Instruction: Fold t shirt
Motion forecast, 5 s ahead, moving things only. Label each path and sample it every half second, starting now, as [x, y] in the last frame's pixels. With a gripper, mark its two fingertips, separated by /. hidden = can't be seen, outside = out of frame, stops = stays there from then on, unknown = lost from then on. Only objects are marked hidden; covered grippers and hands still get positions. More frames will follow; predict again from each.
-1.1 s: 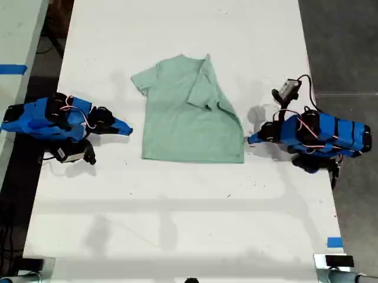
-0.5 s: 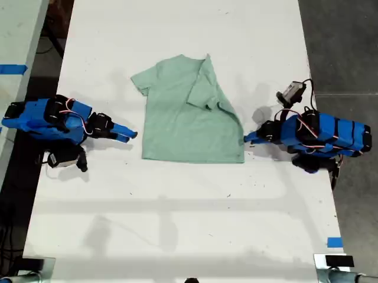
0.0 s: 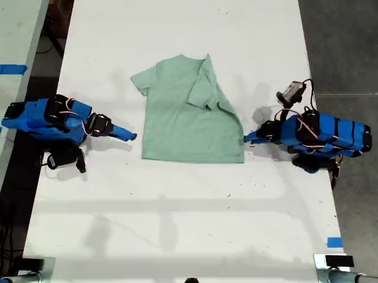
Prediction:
green t-shirt: [186, 114] [186, 114] [186, 114] [185, 114] [185, 114] [188, 116] [192, 120] stops
left gripper: [136, 136]/[132, 139] [135, 104]/[127, 108] [136, 79]/[125, 84] [142, 82]/[132, 84] [149, 79]/[146, 80] [166, 76]/[162, 77] [174, 80]/[168, 81] [155, 100]/[150, 102] [136, 120]/[132, 124] [135, 122]/[130, 128] [136, 121]/[130, 127]

